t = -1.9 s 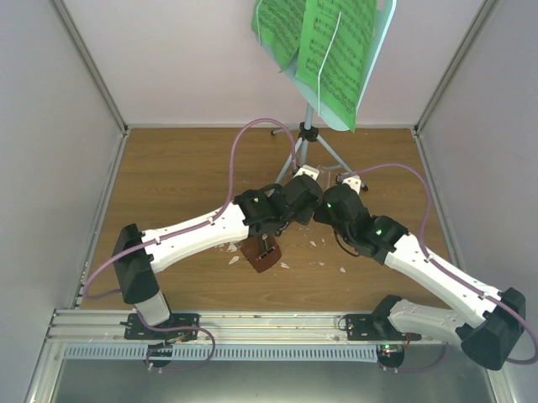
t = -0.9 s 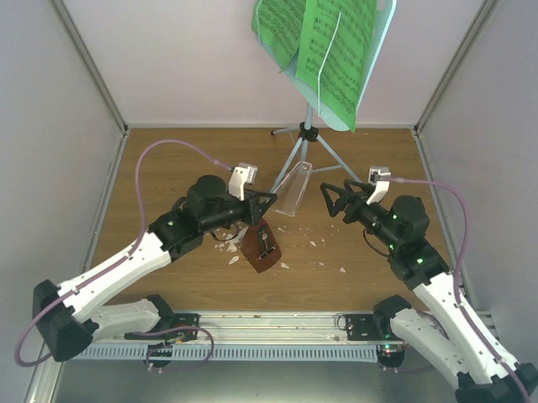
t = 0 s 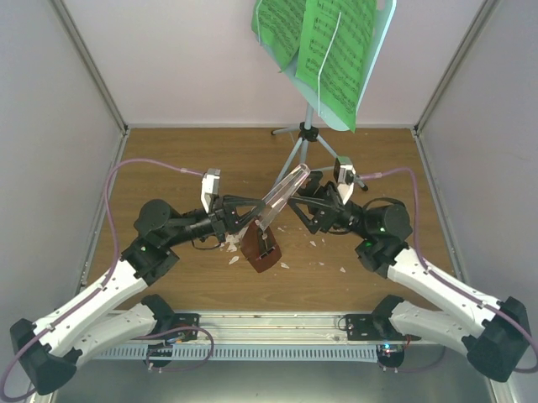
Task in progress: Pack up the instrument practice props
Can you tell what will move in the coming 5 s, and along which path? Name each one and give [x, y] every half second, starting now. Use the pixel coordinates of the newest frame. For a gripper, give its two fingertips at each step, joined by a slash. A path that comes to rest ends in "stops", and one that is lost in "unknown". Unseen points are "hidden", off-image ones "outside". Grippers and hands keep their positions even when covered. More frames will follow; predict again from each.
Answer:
clear plastic metronome cover: [282, 196] [280, 197] [279, 198] [280, 199] [285, 196] [277, 233] [271, 258] [274, 252] [271, 250] [269, 246] [268, 244]
robot's left gripper: [263, 202]/[263, 203] [262, 203]/[262, 204] [261, 203]/[261, 204] [260, 201]/[261, 206] [233, 203]/[246, 213] [220, 182]/[243, 192] [241, 211]/[253, 220] [253, 213]/[261, 219] [257, 217]/[264, 223] stops
robot's right gripper: [289, 199]/[285, 175] [280, 197]/[276, 175] [282, 194]/[278, 175] [282, 194]/[279, 176] [284, 193]/[291, 176] [270, 230]/[284, 214] [265, 254]/[279, 240] [268, 247]/[283, 234] [264, 247]/[279, 233] [261, 244]/[276, 230] [259, 241]/[273, 226]

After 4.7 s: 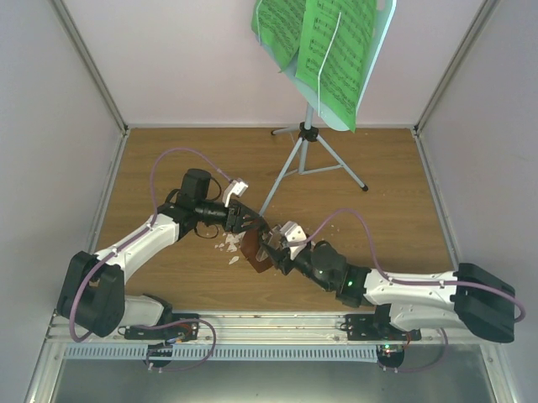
robot's left gripper: [258, 217]/[263, 223] [258, 217]/[263, 223] [258, 217]/[263, 222] [256, 214]/[263, 221] [256, 213]/[263, 220] [245, 202]/[255, 211] [230, 189]/[243, 198] stops
robot's right gripper: [261, 241]/[275, 226] [258, 243]/[271, 228] [257, 243]/[270, 227] [258, 243]/[271, 227] [256, 242]/[269, 227] [256, 242]/[270, 227] [254, 241]/[268, 226] [252, 249]/[271, 227] [262, 249]/[285, 226] [264, 248]/[287, 227] [255, 242]/[273, 225]

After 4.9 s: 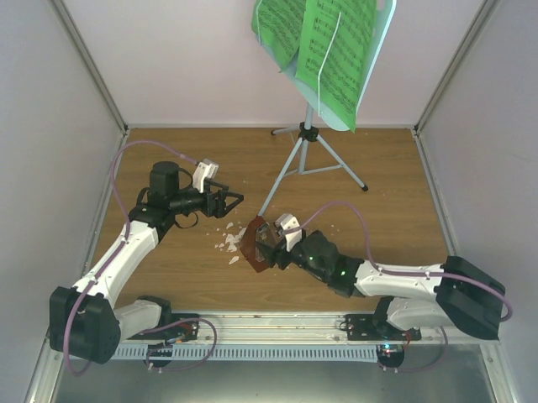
robot's left gripper: [227, 188]/[242, 198] [227, 188]/[242, 198] [227, 188]/[242, 198] [227, 188]/[242, 198] [227, 188]/[242, 198] [227, 188]/[242, 198] [227, 188]/[242, 198] [227, 188]/[242, 198] [227, 188]/[242, 198] [227, 188]/[242, 198] [245, 196]/[261, 218]
robot's right gripper: [255, 242]/[274, 224] [253, 244]/[271, 226] [256, 241]/[270, 227] [257, 242]/[270, 228] [256, 243]/[270, 228] [255, 242]/[269, 228] [257, 243]/[270, 229] [257, 244]/[270, 230] [256, 244]/[270, 230] [255, 252]/[277, 229] [301, 220]/[329, 209]

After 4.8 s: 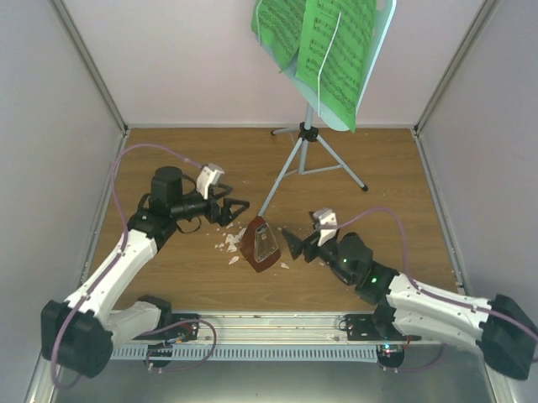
clear plastic metronome cover: [266, 243] [266, 243] [266, 243] [266, 244] [278, 237] [289, 231] [293, 228] stops
brown metronome body: [261, 246] [261, 246] [261, 246] [261, 247] [271, 241] [281, 234] stops
robot's left gripper: [232, 190]/[249, 205] [247, 207]/[269, 229] [255, 219]/[271, 235] [257, 220]/[268, 231] [263, 213]/[278, 220] [274, 208]/[290, 214] [278, 205]/[309, 219] [257, 225]/[279, 246] [260, 236]/[279, 260] [260, 236]/[278, 259] [263, 236]/[277, 254]
robot's right gripper: [283, 230]/[310, 213] [319, 214]/[346, 210] [320, 219]/[346, 215] [321, 218]/[347, 215] [316, 223]/[341, 216] [317, 227]/[341, 220] [322, 226]/[347, 219] [325, 226]/[351, 220] [325, 228]/[350, 222] [328, 227]/[354, 221] [328, 226]/[355, 221]

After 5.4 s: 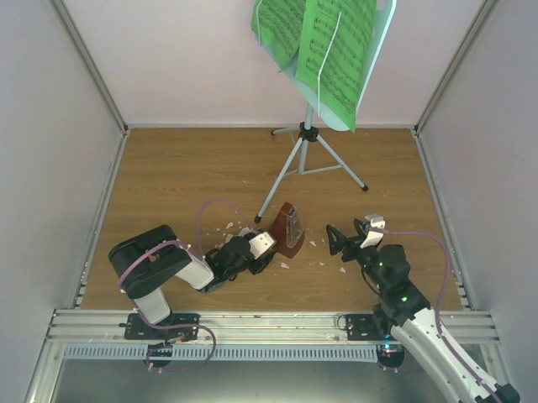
clear plastic metronome cover: [294, 228] [295, 228] [297, 228] [297, 228] [297, 228] [296, 228] [296, 229] [295, 230] [299, 231] [321, 223] [376, 215]
brown metronome body: [286, 231] [287, 231] [289, 230] [289, 230] [289, 230] [289, 230] [289, 231] [289, 232] [292, 233] [317, 224] [372, 217]
robot's left gripper: [263, 237]/[275, 252] [264, 234]/[278, 251] [267, 235]/[278, 249] [268, 237]/[278, 249] [265, 233]/[280, 252] [261, 228]/[279, 249] [264, 231]/[281, 252] [266, 237]/[279, 254] [266, 237]/[278, 254] [255, 215]/[277, 234] [217, 179]/[242, 186]
robot's right gripper: [328, 226]/[355, 221] [328, 226]/[355, 221] [328, 226]/[355, 221] [324, 230]/[349, 222] [302, 230]/[324, 213] [283, 217]/[299, 202] [279, 219]/[288, 206] [279, 221]/[287, 208] [280, 221]/[288, 208] [314, 203]/[329, 198] [381, 189]/[398, 195]

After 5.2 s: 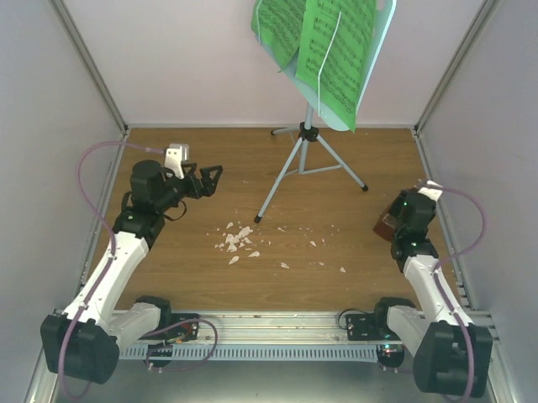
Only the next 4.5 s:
clear plastic metronome cover: [402, 211] [415, 216] stops
brown metronome body: [398, 214] [412, 220] stops
light blue music stand with green sheet music: [318, 92] [318, 92] [318, 92] [318, 92] [318, 92] [316, 92] [314, 100] [302, 111] [281, 123] [282, 123]
robot's left gripper: [196, 166]/[221, 168] [170, 161]/[200, 163] [156, 164]/[190, 166] [156, 167]/[190, 169] [156, 167]/[190, 170] [157, 168]/[191, 171] [161, 168]/[194, 172] [190, 169]/[218, 181] [212, 174]/[232, 195] [207, 173]/[230, 195]
robot's right gripper: [408, 191]/[424, 199] [417, 191]/[444, 206] [394, 144]/[426, 150] [308, 131]/[326, 122] [302, 99]/[314, 91] [305, 90]/[310, 87] [300, 103]/[304, 99] [283, 124]/[285, 120] [266, 148]/[266, 143] [273, 158]/[280, 133]

